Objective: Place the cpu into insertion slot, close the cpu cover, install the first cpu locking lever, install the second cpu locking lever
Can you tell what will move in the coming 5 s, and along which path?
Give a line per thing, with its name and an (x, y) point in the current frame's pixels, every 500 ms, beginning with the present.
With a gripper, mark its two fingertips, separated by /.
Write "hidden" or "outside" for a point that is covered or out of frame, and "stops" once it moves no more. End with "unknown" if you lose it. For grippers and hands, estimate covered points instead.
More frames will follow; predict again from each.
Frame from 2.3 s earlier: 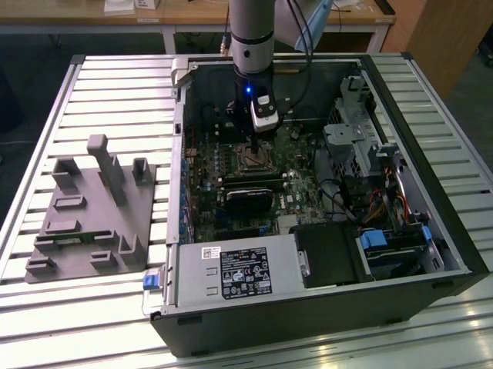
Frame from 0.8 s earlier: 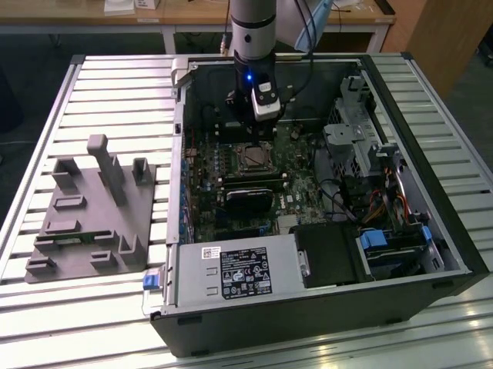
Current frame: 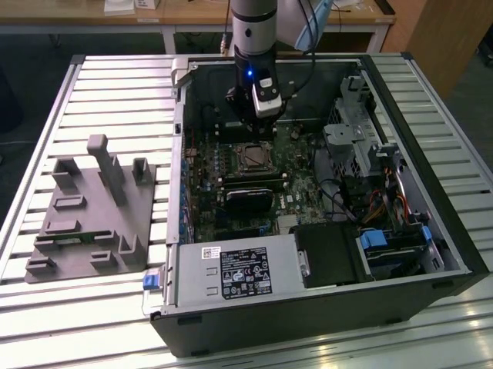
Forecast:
black robot gripper: (253, 142)/(257, 142) (253, 142)/(257, 142) (253, 142)/(257, 142) (253, 142)/(257, 142) (254, 145)/(258, 145) (255, 147)/(259, 147) (255, 150)/(259, 150) (256, 153)/(260, 153) (256, 156)/(260, 156) (256, 159)/(260, 159) (257, 161)/(260, 161)

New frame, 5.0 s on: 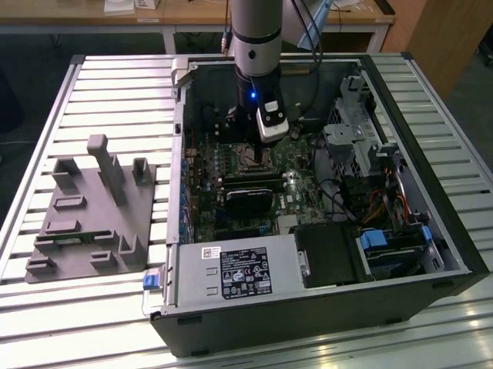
black robot gripper: (257, 161)/(260, 161) (255, 163)/(259, 163) (255, 163)/(259, 163) (254, 164)/(258, 164) (251, 165)/(255, 165) (249, 166)/(253, 166) (249, 167)/(253, 167) (249, 168)/(253, 168) stops

